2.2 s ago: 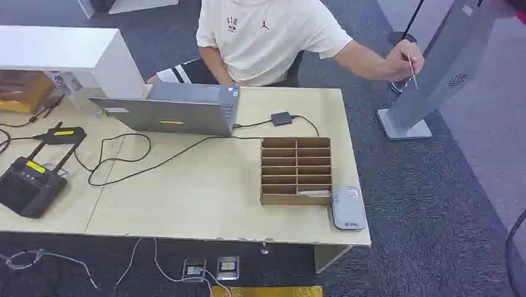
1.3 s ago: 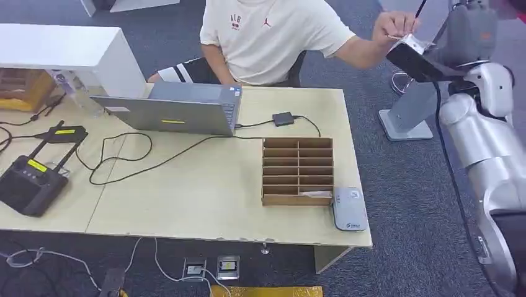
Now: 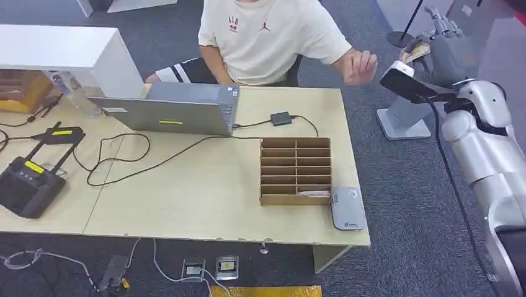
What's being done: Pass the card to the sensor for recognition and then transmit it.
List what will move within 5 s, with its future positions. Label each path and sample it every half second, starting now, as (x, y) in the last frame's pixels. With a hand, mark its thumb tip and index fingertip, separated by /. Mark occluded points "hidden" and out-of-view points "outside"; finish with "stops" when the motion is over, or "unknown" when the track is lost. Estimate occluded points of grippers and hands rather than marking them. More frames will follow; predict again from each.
printed picture card: (415, 53) (406, 87) (390, 137) (379, 166) (370, 182) (361, 198) (374, 175) (392, 143) (395, 111) (386, 78) (322, 89)
right robot hand: (410, 57)/(408, 49) (402, 93)/(397, 85) (387, 142)/(386, 131) (376, 171)/(380, 156) (366, 188)/(368, 176) (357, 204)/(356, 195) (370, 182)/(367, 173) (389, 149)/(385, 140) (393, 117)/(387, 107) (389, 85)/(378, 75) (369, 96)/(370, 60)
left robot hand: (122, 277)/(123, 257) (121, 281)/(121, 261) (123, 280)/(124, 260) (125, 278)/(126, 257) (127, 276)/(128, 255) (129, 274)/(131, 253) (130, 274)/(132, 254) (132, 275)/(134, 255) (135, 271)/(137, 251) (139, 263)/(141, 245) (138, 265)/(141, 245)
human hand on the right: (348, 77)/(357, 72) (295, 122)/(302, 129) (294, 122)/(300, 129) (294, 121)/(299, 126) (293, 121)/(298, 127) (293, 121)/(298, 127) (295, 121)/(300, 128) (298, 121)/(304, 130) (326, 107)/(333, 108) (371, 83)/(381, 71) (318, 89)/(325, 88)

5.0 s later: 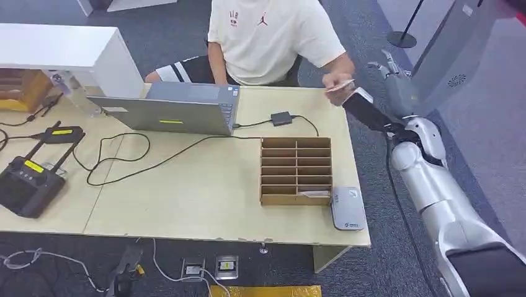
printed picture card: (339, 86) (302, 95) (279, 102) (265, 107) stops
pale card: (314, 194) (314, 194) (314, 194) (314, 194) (314, 194) (314, 194) (314, 194) (314, 194) (314, 194) (315, 193) (328, 154)
right robot hand: (370, 97)/(367, 64) (359, 123)/(365, 80) (348, 152)/(359, 101) (338, 178)/(349, 125) (332, 194)/(337, 153) (325, 203)/(336, 163) (317, 205)/(326, 162) (313, 207)/(316, 164) (313, 204)/(313, 176) (314, 199)/(314, 186) (328, 160)/(326, 149)
left robot hand: (138, 265)/(141, 245) (136, 268)/(138, 248) (134, 272)/(136, 251) (133, 275)/(135, 254) (135, 276)/(137, 256) (137, 276)/(140, 255) stops
human hand on the right: (331, 88)/(339, 85) (302, 89)/(306, 90) (285, 90)/(285, 92) (274, 91)/(270, 94) (274, 90)/(270, 94) (274, 90)/(270, 94) (274, 90)/(270, 94) (274, 90)/(270, 94) (274, 90)/(270, 94) (273, 88)/(273, 92) (294, 97)/(299, 106)

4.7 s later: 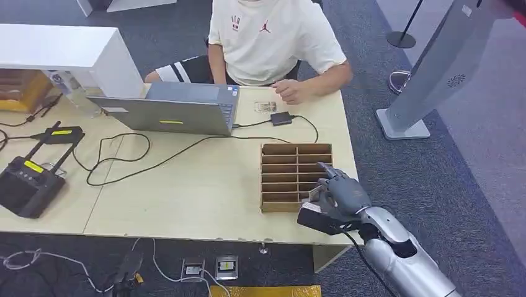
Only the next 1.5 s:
pale card: (316, 193) (339, 121) (361, 48) (346, 68)
right robot hand: (313, 198)/(315, 186) (341, 127)/(336, 116) (365, 54)/(364, 39) (346, 77)/(347, 59)
human hand on the right: (273, 85)/(276, 91) (312, 107)/(320, 120) (353, 56)/(362, 50) (343, 71)/(355, 70)

